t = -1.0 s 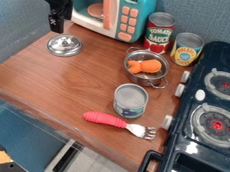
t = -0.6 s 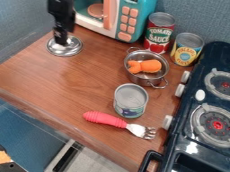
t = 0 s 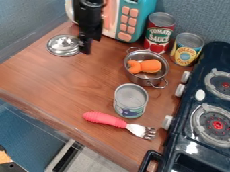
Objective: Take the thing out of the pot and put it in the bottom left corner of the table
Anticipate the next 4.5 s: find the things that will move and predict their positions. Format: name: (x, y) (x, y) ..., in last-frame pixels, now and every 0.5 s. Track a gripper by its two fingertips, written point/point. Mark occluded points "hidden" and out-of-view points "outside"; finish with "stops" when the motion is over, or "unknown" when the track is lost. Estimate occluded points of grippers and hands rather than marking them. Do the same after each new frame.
orange plush toy: (145, 66) (145, 66) (145, 66) (146, 68) (134, 56) (118, 40) (83, 38) (27, 56) (16, 68) (18, 69)
black robot gripper: (86, 54)/(97, 40) (120, 55)/(129, 42) (133, 63)/(139, 49) (137, 72)/(142, 61) (124, 62)/(129, 53) (108, 47)/(112, 40) (73, 45)/(77, 39) (17, 63)/(23, 56) (6, 73)/(14, 63) (6, 69)/(20, 53)

